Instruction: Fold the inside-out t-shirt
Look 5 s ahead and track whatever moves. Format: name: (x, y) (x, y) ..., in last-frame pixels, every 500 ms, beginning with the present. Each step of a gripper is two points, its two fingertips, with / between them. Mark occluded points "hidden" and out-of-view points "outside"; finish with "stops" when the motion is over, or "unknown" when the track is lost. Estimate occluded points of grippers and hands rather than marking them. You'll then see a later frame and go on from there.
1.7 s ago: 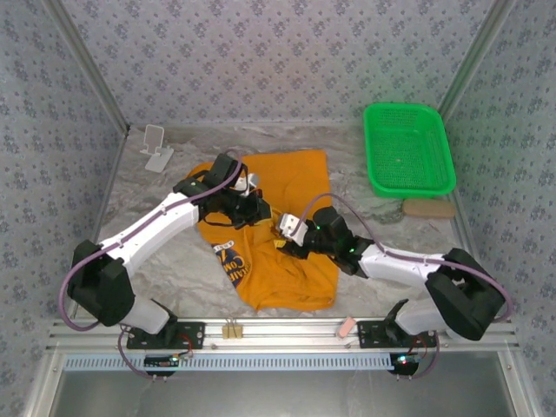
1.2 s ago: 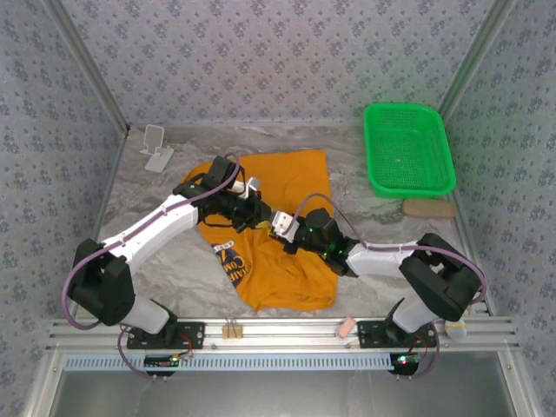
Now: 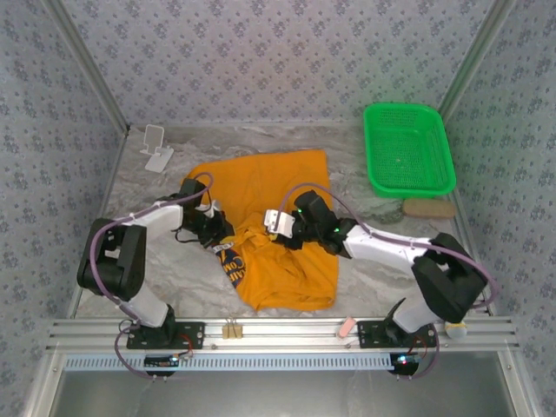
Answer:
robot's left gripper: (234, 238)/(235, 237) (232, 247)/(241, 239) (236, 236)/(237, 236) (236, 229)/(236, 229) (231, 215)/(231, 215) (233, 231)/(233, 231) (241, 222)/(241, 222) (247, 217)/(247, 217) (248, 218)/(248, 218) (246, 219)/(246, 219) (240, 225)/(240, 225)
robot's right gripper: (271, 235)/(273, 226) (263, 264)/(263, 264) (267, 239)/(270, 227) (262, 246)/(262, 238) (266, 240)/(266, 240) (264, 233)/(264, 227) (256, 242)/(255, 233) (260, 233)/(260, 227) (252, 238)/(252, 232) (258, 229)/(258, 228) (248, 242)/(248, 241)

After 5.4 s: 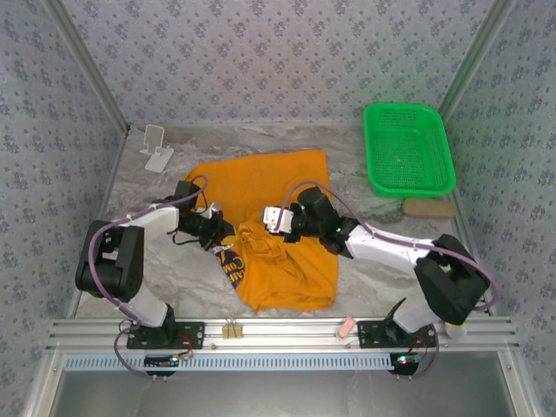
robot's left gripper: (238, 238)/(238, 238) (237, 238)/(237, 238) (229, 236)/(229, 236) (229, 231)/(229, 231) (224, 234)/(233, 227) (236, 240)/(246, 233) (253, 246)/(253, 246) (243, 242)/(246, 240) (244, 254)/(248, 252) (244, 265)/(245, 265) (243, 271)/(243, 271)
robot's right gripper: (267, 226)/(268, 217) (252, 235)/(252, 229) (247, 238)/(247, 238) (252, 240)/(251, 231) (258, 241)/(258, 232) (255, 240)/(255, 240) (247, 262)/(247, 262) (244, 282)/(244, 281) (266, 249)/(267, 238) (269, 248)/(269, 247) (286, 237)/(288, 234)

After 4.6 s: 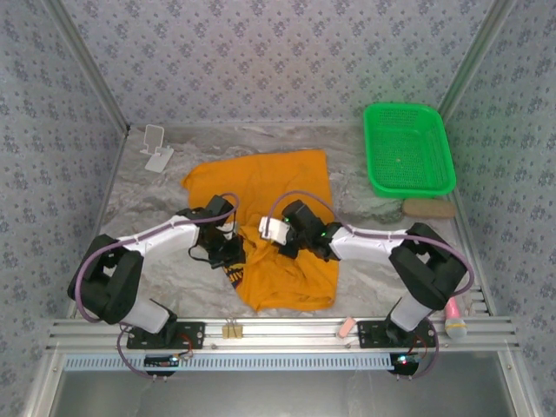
robot's left gripper: (243, 265)/(244, 265) (242, 271)/(247, 269) (213, 247)/(222, 241) (224, 237)/(234, 230) (232, 238)/(240, 232) (240, 232)/(240, 231) (241, 221)/(241, 221) (241, 221)/(242, 221) (241, 221)/(241, 221) (239, 230)/(239, 230) (243, 238)/(243, 238)
robot's right gripper: (273, 239)/(273, 239) (286, 238)/(288, 232) (246, 240)/(248, 230) (245, 235)/(249, 226) (249, 227)/(249, 227) (250, 224)/(252, 221) (245, 234)/(258, 224) (254, 225)/(268, 221) (262, 227)/(265, 226) (252, 246)/(256, 242) (256, 252)/(261, 243)

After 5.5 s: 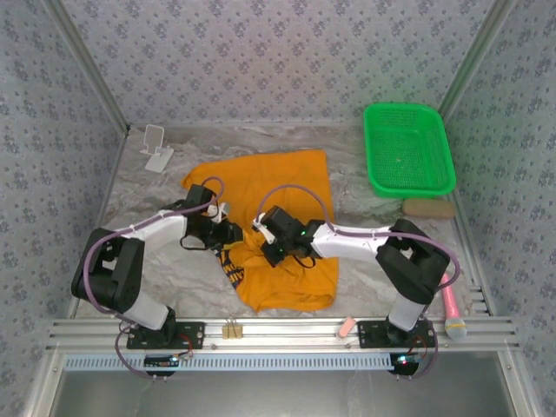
robot's left gripper: (237, 244)/(244, 241) (249, 265)/(257, 263) (246, 261)/(255, 259) (256, 261)/(256, 261) (263, 268)/(272, 278) (216, 242)/(235, 237) (230, 250)/(234, 249) (237, 219)/(237, 219) (231, 231)/(244, 228) (280, 258)/(290, 271) (284, 271)/(290, 286)
robot's right gripper: (267, 250)/(267, 250) (266, 254)/(266, 254) (263, 251)/(263, 251) (269, 244)/(269, 244) (274, 243)/(280, 239) (264, 260)/(269, 248) (267, 266)/(267, 265) (262, 268)/(262, 268) (268, 280)/(273, 267) (336, 207)/(361, 211) (337, 219)/(359, 226)

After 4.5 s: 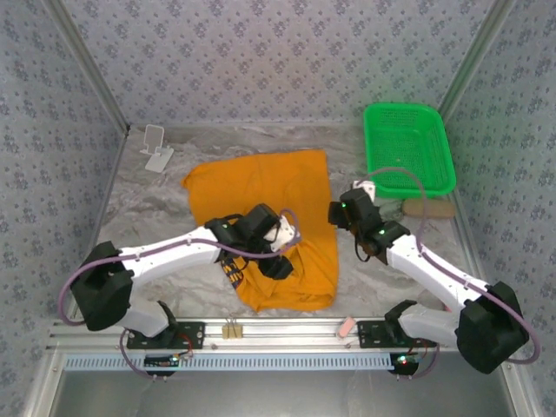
orange t-shirt: (272, 226) (272, 226) (272, 226) (272, 226) (272, 226) (272, 226) (272, 226) (272, 226) (272, 226) (273, 230) (275, 241)
robot's left gripper: (280, 258)/(289, 270) (285, 271)/(290, 287) (231, 244)/(246, 242) (240, 251)/(245, 249) (244, 239)/(245, 239) (242, 246)/(244, 245) (226, 249)/(239, 245) (234, 248)/(235, 248) (242, 246)/(242, 246) (263, 233)/(263, 233) (292, 236)/(292, 236)
robot's right gripper: (335, 208)/(360, 211) (338, 219)/(359, 226) (295, 225)/(314, 220) (284, 225)/(302, 217) (270, 189)/(289, 185) (262, 184)/(281, 180) (266, 190)/(283, 185) (265, 193)/(283, 188) (256, 189)/(274, 184) (248, 184)/(266, 181) (253, 180)/(267, 179)

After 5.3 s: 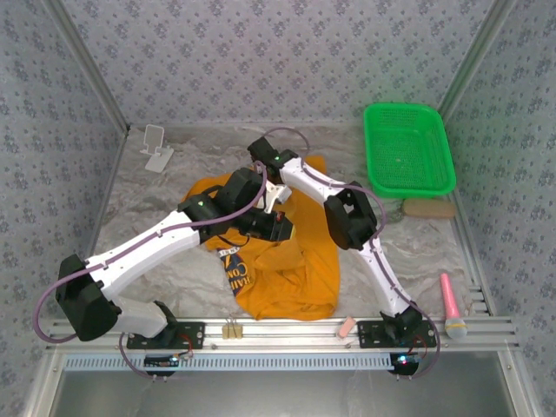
orange t-shirt: (275, 241) (275, 241) (275, 241) (273, 220) (270, 196) (273, 204) (276, 212) (280, 218) (281, 219) (272, 218) (262, 215)
robot's left gripper: (294, 234)/(294, 234) (294, 235)/(294, 235) (294, 235)/(294, 235) (258, 216)/(258, 216) (206, 164)/(206, 164) (207, 177)/(207, 177) (214, 168)/(214, 168) (203, 205)/(203, 205) (197, 216)/(197, 217) (195, 213)/(195, 213) (211, 166)/(211, 166)
robot's right gripper: (256, 189)/(264, 188) (252, 179)/(258, 177) (255, 188)/(258, 187) (271, 160)/(271, 160) (332, 81)/(333, 82) (357, 141)/(357, 142) (342, 171)/(343, 173) (314, 202)/(329, 208) (317, 184)/(331, 186) (315, 180)/(316, 180) (320, 141)/(330, 141)

